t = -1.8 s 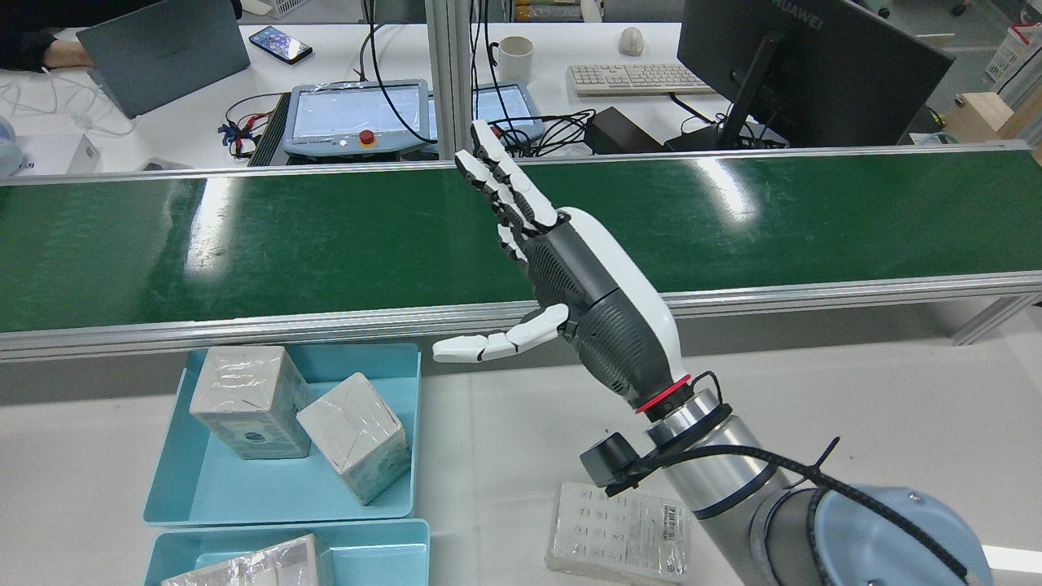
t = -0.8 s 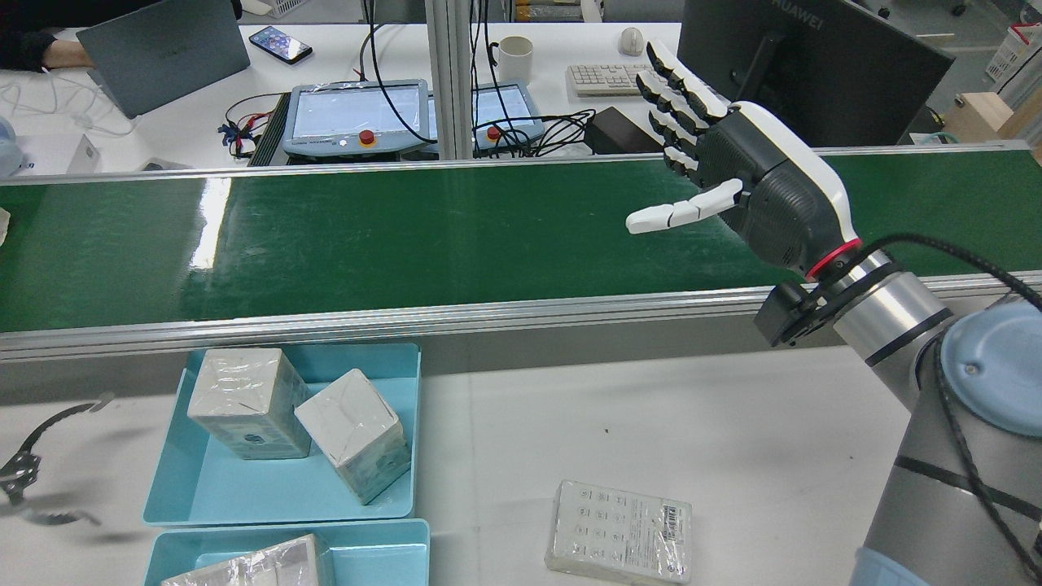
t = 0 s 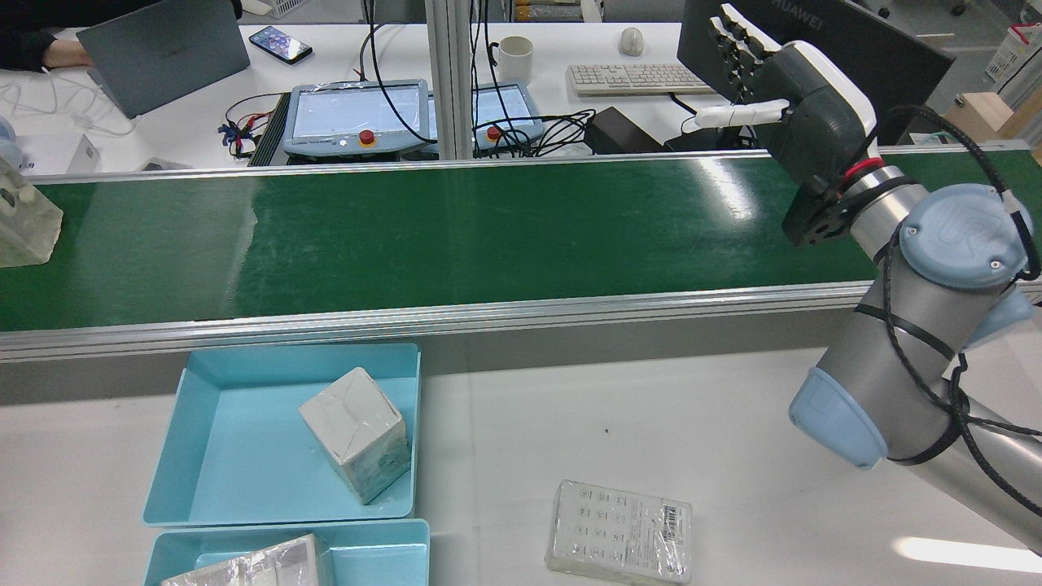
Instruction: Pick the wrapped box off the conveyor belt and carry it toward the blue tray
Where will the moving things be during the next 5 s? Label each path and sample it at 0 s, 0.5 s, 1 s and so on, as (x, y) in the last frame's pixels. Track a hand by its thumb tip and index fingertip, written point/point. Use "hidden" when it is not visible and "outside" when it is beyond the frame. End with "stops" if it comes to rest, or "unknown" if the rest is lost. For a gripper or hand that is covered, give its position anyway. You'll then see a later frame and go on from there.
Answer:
large wrapped white box: (19, 208) (29, 200) (40, 194) (57, 191) (78, 189) (102, 188) (126, 187) (151, 187) (178, 187) (206, 185) (233, 184)
small wrapped white box: (357, 433) (357, 433) (357, 433) (295, 438) (204, 444) hidden hidden hidden hidden hidden hidden
five-fingered robot hand: (697, 117)/(725, 7) (687, 124)/(706, 20) (677, 131)/(693, 30) (671, 135)/(687, 35) (669, 139)/(683, 40) (667, 140)/(682, 41) (665, 141)/(680, 42) (662, 148)/(676, 51) (653, 163)/(667, 70) (639, 173)/(654, 79) (630, 176)/(645, 82)

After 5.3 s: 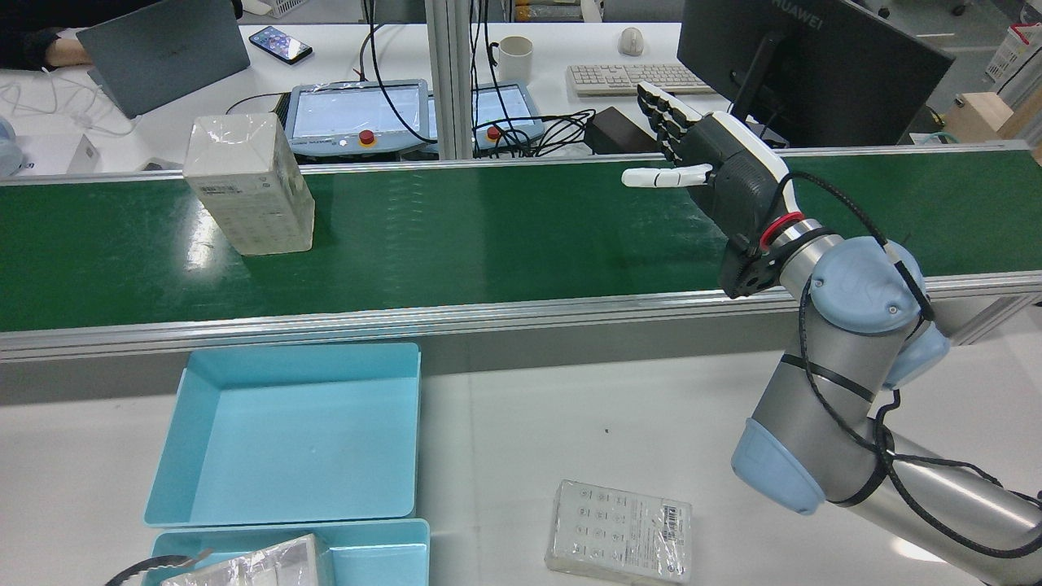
large wrapped white box: (249, 184) (275, 183) (301, 181) (328, 180) (354, 179) (382, 178) (407, 176) (433, 175) (460, 174) (487, 174) (513, 173)
five-fingered robot hand: (624, 177)/(640, 85) (605, 195)/(621, 98) (605, 191)/(623, 94) (610, 181)/(630, 84) (614, 171)/(637, 75) (613, 171)/(634, 75) (606, 170)/(628, 76) (598, 172)/(621, 80) (586, 175)/(610, 86) (571, 180)/(594, 91) (562, 186)/(581, 96)

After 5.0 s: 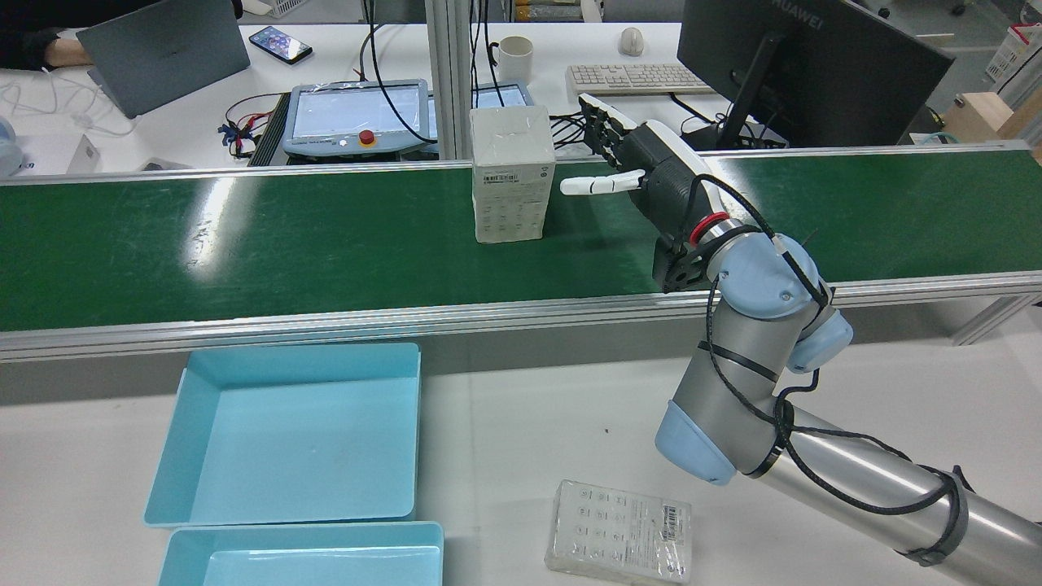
large wrapped white box: (513, 173) (537, 171) (560, 170) (578, 171) (578, 178) (550, 192) (514, 208) (461, 249) (400, 307) (352, 357) (304, 410)
five-fingered robot hand: (562, 186)/(581, 96) (557, 192)/(575, 103) (557, 192)/(577, 104) (557, 189)/(580, 106) (560, 174)/(582, 107) (538, 172)/(560, 117) (511, 172)/(531, 129) (459, 209)/(480, 163) (388, 283)/(412, 222) (352, 342)/(380, 244) (357, 363)/(384, 213)

